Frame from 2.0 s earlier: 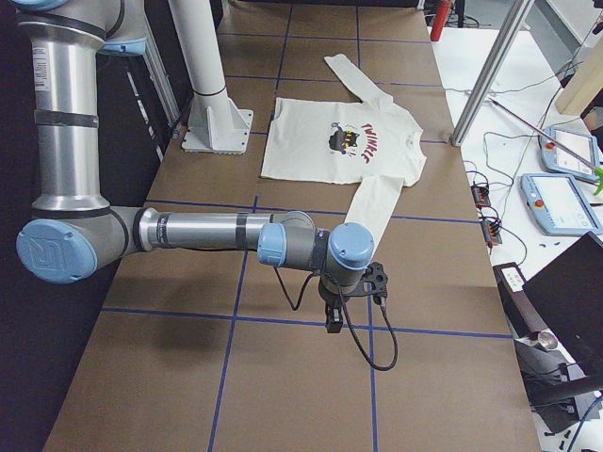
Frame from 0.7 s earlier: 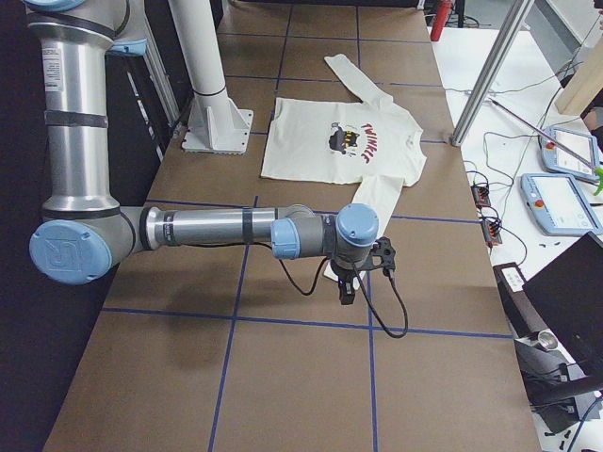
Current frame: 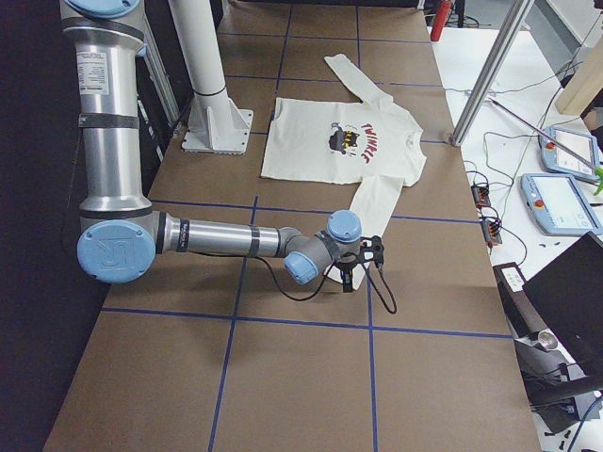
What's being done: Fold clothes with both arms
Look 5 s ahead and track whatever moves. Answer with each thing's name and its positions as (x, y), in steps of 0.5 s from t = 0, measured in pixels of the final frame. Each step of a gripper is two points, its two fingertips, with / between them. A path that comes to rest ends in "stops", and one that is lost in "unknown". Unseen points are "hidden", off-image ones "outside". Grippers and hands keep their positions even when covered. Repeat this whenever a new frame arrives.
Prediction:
white long-sleeved shirt: (349, 148) (349, 148) (349, 148) (349, 148) (349, 148) (348, 146) (346, 142) (345, 136) stops
robot's right gripper: (345, 260)/(347, 287) (341, 266)/(342, 291) (338, 270)/(339, 294) (338, 271)/(339, 286) (342, 271)/(342, 272) (353, 234)/(353, 235) (376, 157)/(377, 157) (388, 85)/(388, 86) (364, 71)/(365, 72) (357, 78)/(357, 79) (338, 78)/(340, 85)

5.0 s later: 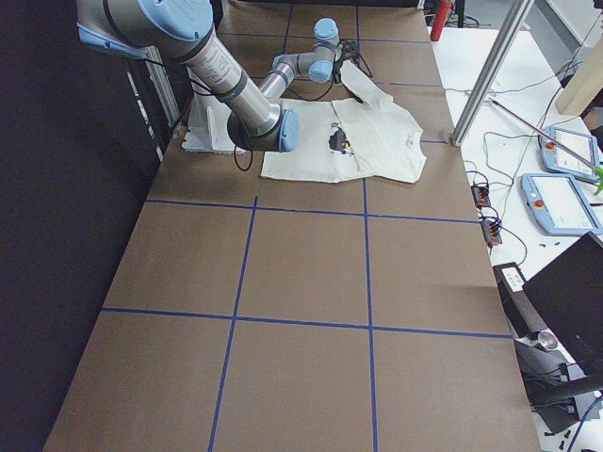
robot's left gripper: outside outside (351, 5)/(350, 12) (342, 31)/(346, 37) (336, 45)/(340, 53) (333, 51)/(337, 59) (332, 54)/(336, 62) (333, 56)/(335, 62) (333, 58)/(335, 61) stops
robot's right gripper: (338, 78)/(339, 86) (337, 78)/(340, 94) (356, 101)/(356, 117) (371, 143)/(373, 161) (376, 180)/(381, 201) (373, 189)/(379, 212) (373, 190)/(379, 212) (373, 189)/(379, 211) (374, 189)/(379, 211) (374, 190)/(379, 212) (371, 196)/(376, 218)

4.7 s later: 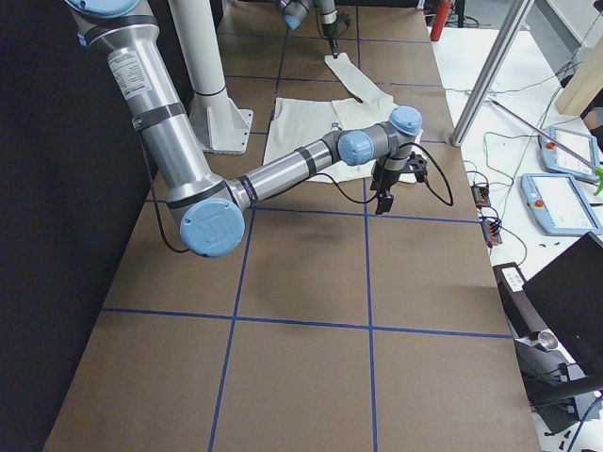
robot's left gripper: (335, 59)/(336, 59) (344, 58)/(344, 58) (363, 59)/(363, 59) (370, 39)/(370, 39) (363, 72)/(364, 72) (365, 119)/(365, 119) (349, 159)/(351, 162) (343, 146)/(346, 152) (343, 125)/(345, 133) (337, 83)/(334, 92) (332, 61)/(328, 70)
robot's right gripper: (373, 191)/(378, 213) (368, 201)/(372, 224) (355, 218)/(359, 242) (353, 223)/(356, 248) (353, 225)/(356, 250) (354, 225)/(357, 250) (356, 220)/(359, 245) (358, 212)/(361, 237) (348, 191)/(347, 214) (308, 171)/(304, 191) (276, 164)/(270, 182)

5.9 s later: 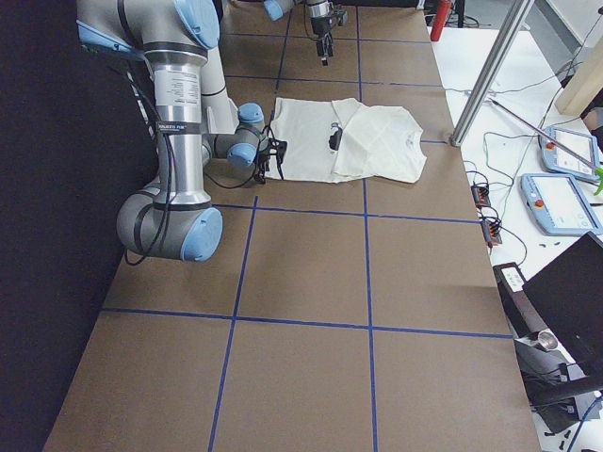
robot's left gripper: (331, 58)/(326, 66) (331, 58)/(326, 67) (323, 69)/(322, 76) (294, 86)/(297, 93) (278, 95)/(281, 102) (275, 97)/(277, 103) (276, 97)/(279, 103) (276, 97)/(279, 103) (278, 99)/(279, 101) (278, 97)/(278, 98) (266, 90)/(266, 90)
robot's right gripper: (267, 170)/(263, 183) (265, 177)/(265, 177) (266, 167)/(266, 167) (266, 156)/(266, 157) (266, 154)/(266, 155) (266, 154)/(266, 155) (266, 155)/(266, 155) (266, 155)/(266, 156) (266, 155)/(266, 156) (267, 155)/(266, 155) (260, 155)/(259, 155)

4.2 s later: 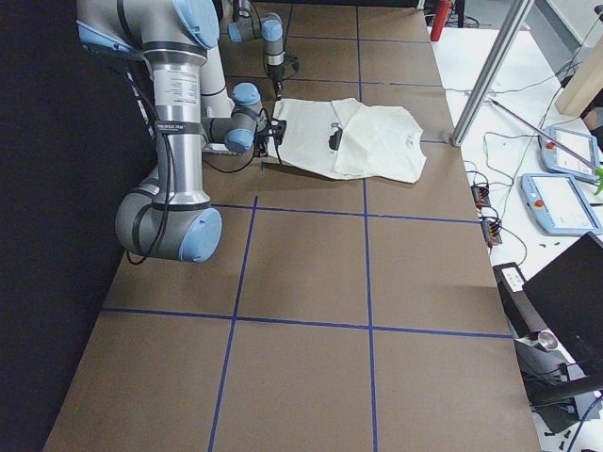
white long-sleeved shirt: (344, 139) (340, 137) (330, 135) (316, 133) (316, 133) (323, 134) (331, 135) (335, 136) (338, 137) stops
robot's left gripper: (279, 100)/(279, 100) (275, 94)/(275, 94) (261, 89)/(261, 89) (254, 69)/(254, 69) (246, 69)/(246, 69) (267, 66)/(267, 66) (307, 65)/(307, 65) (331, 66)/(331, 67) (351, 82)/(351, 82) (359, 89)/(359, 90) (361, 91)/(361, 91)
robot's right gripper: (266, 155)/(266, 156) (266, 155)/(266, 155) (254, 152)/(254, 153) (234, 140)/(234, 141) (235, 133)/(235, 133) (266, 127)/(266, 127) (312, 138)/(312, 138) (351, 145)/(351, 145) (373, 158)/(373, 158) (375, 165)/(375, 166) (375, 165)/(375, 166)

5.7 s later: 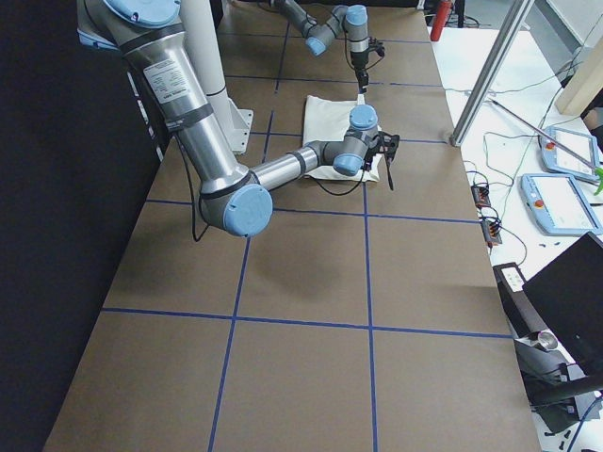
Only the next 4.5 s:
white long-sleeved shirt: (341, 138) (341, 138) (341, 138) (341, 139) (337, 140) (319, 148) (302, 156) (295, 160) stops
robot's left gripper: (361, 89)/(363, 93) (358, 79)/(363, 88) (355, 74)/(360, 82) (354, 74)/(359, 82) (354, 74)/(358, 82) (354, 74)/(359, 82) (346, 77)/(351, 85) (309, 101)/(316, 109) (293, 110)/(300, 118) (294, 112)/(298, 118)
robot's right gripper: (372, 156)/(368, 168) (339, 153)/(332, 174) (313, 163)/(308, 183) (310, 168)/(308, 177) (295, 169)/(295, 170) (248, 173)/(248, 174) (244, 160)/(242, 171) (284, 134)/(281, 157) (294, 132)/(290, 155) (295, 131)/(291, 154)

